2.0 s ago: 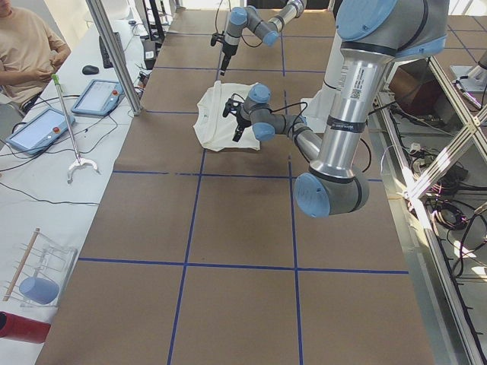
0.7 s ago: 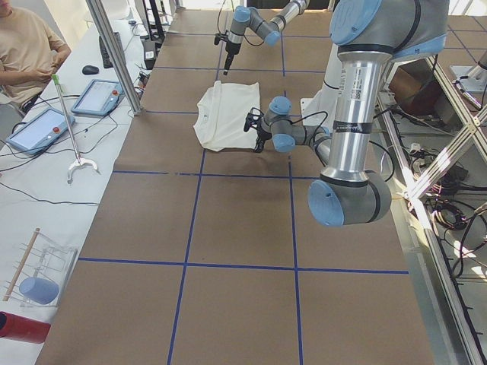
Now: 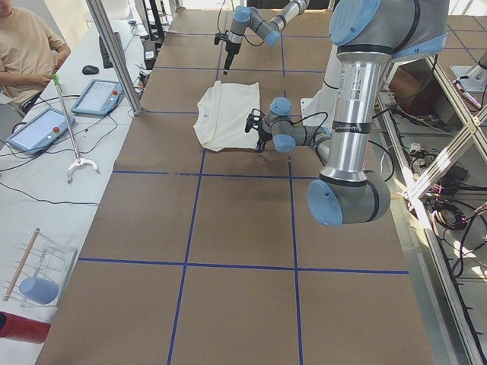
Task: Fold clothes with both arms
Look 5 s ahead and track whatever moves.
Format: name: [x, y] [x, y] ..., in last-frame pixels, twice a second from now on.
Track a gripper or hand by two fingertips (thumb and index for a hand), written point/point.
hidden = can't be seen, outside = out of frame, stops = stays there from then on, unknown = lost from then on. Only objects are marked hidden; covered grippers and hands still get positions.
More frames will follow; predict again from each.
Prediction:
cream white shirt: [228, 116] [228, 116] [225, 119] [220, 123] [215, 128] [208, 127] [202, 126] stops
hand on the left: [50, 74]/[52, 78] [50, 74]/[52, 79] [49, 72]/[52, 76] [46, 66]/[51, 71] [44, 62]/[50, 66] [48, 64]/[54, 69] [52, 65]/[57, 71] stops
robot's left gripper: [256, 151]/[258, 144] [258, 149]/[260, 143] [259, 147]/[259, 147] [238, 152]/[238, 152] [184, 158]/[184, 158] [160, 139]/[160, 139] [158, 141]/[161, 138] [164, 145]/[174, 134] stops
robot's right gripper: [225, 75]/[228, 67] [225, 74]/[228, 67] [225, 74]/[228, 67] [225, 74]/[228, 67] [225, 74]/[228, 67] [225, 73]/[228, 66] [226, 78]/[229, 72] [221, 97]/[228, 91] [228, 103]/[233, 98] [232, 105]/[236, 100] [233, 106]/[237, 102]

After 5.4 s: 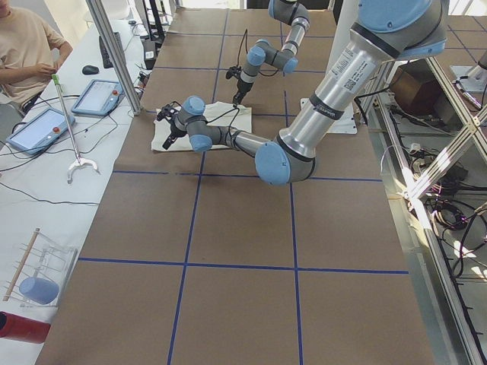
cream white shirt: [202, 127] [208, 124] [217, 119] [224, 114] [227, 112] [231, 110] stops
hand on the right: [56, 64]/[52, 70] [56, 64]/[52, 70] [56, 64]/[52, 70] [55, 63]/[52, 69] [52, 56]/[48, 61] [49, 49]/[44, 54] [46, 43]/[40, 47] [46, 41]/[40, 45] [48, 46]/[43, 51] [52, 54]/[49, 59] [53, 58]/[50, 64]
robot's right gripper: [235, 107]/[238, 103] [236, 106]/[237, 105] [237, 103]/[237, 103] [254, 89]/[254, 89] [267, 87]/[267, 86] [270, 90]/[271, 81] [279, 96]/[277, 85] [278, 97]/[276, 89] [277, 96]/[276, 93] stops

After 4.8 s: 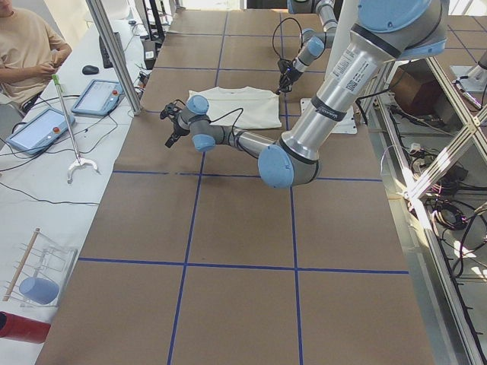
robot's left gripper: [169, 146]/[179, 134] [169, 146]/[179, 134] [169, 145]/[179, 134] [170, 145]/[180, 134] [174, 142]/[184, 129] [207, 129]/[211, 113] [253, 125]/[252, 109] [275, 127]/[273, 117] [279, 127]/[277, 118] stops
robot's right gripper: [277, 94]/[277, 94] [275, 90]/[275, 90] [275, 88]/[275, 88] [278, 90]/[277, 82] [269, 85]/[269, 77] [268, 75]/[270, 71] [266, 70]/[269, 68] stops

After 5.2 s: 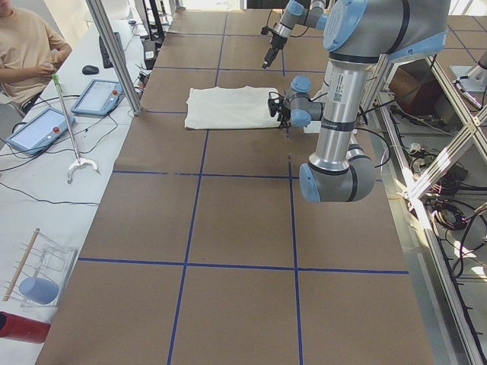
robot's left gripper: [280, 128]/[278, 121] [279, 124]/[279, 123] [279, 122]/[279, 121] [279, 120]/[279, 119] [279, 118]/[279, 118] [279, 118]/[279, 117] [279, 117]/[279, 117] [279, 117]/[279, 117] [279, 117]/[279, 116] [279, 116]/[279, 115] [281, 105]/[281, 104]
robot's right gripper: [263, 68]/[267, 67] [263, 69]/[267, 67] [262, 73]/[268, 70] [262, 88]/[270, 83] [263, 92]/[271, 87] [266, 94]/[273, 87] [265, 95]/[272, 89] [264, 95]/[271, 89] [265, 95]/[269, 92] [267, 94]/[267, 94] [267, 87]/[267, 86]

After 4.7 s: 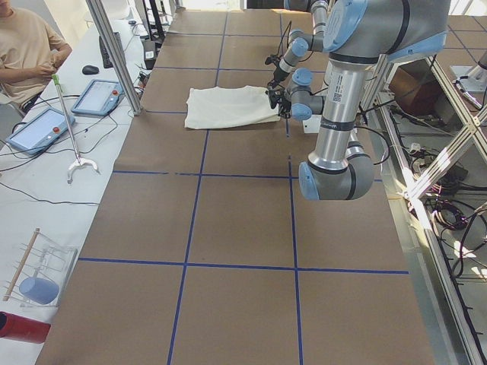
cream white shirt: [233, 107] [238, 105] [247, 105] [250, 107] [246, 111] [244, 112] stops
robot's left gripper: [279, 115]/[279, 114] [283, 99]/[283, 98] [293, 85]/[293, 84] [273, 88]/[273, 88] [251, 96]/[251, 95] [244, 106]/[244, 105] [239, 112]/[239, 112] [238, 115]/[238, 114] [231, 116]/[232, 107] [220, 117]/[226, 103] [220, 117]/[226, 104]
robot's right gripper: [266, 93]/[267, 93] [268, 82]/[269, 81] [279, 67]/[280, 67] [272, 70]/[272, 70] [256, 77]/[256, 76] [244, 86]/[244, 85] [239, 91]/[240, 90] [237, 93]/[238, 92] [231, 91]/[238, 84] [240, 93]/[246, 85] [247, 101]/[251, 92]

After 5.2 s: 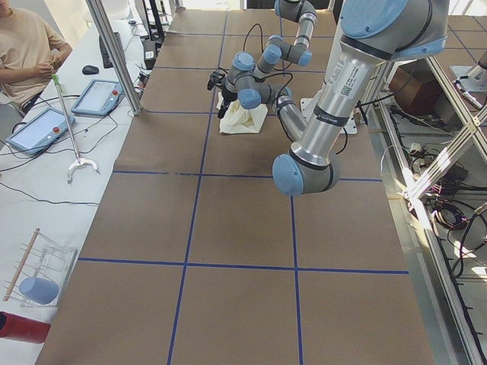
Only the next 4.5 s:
cream white shirt: [242, 113] [238, 110] [228, 105] stops
robot's left gripper: [220, 117]/[226, 104] [220, 118]/[226, 104] [222, 117]/[228, 104] [224, 117]/[229, 103] [225, 117]/[230, 103] [226, 117]/[231, 103] [236, 114]/[242, 99] [242, 114]/[250, 100] [240, 110]/[249, 96] [237, 110]/[246, 96]
robot's right gripper: [244, 102]/[247, 91] [223, 95]/[228, 84] [203, 84]/[208, 74] [206, 84]/[211, 75] [214, 91]/[217, 82] [198, 82]/[202, 72] [189, 70]/[194, 61] [191, 67]/[196, 58] stops

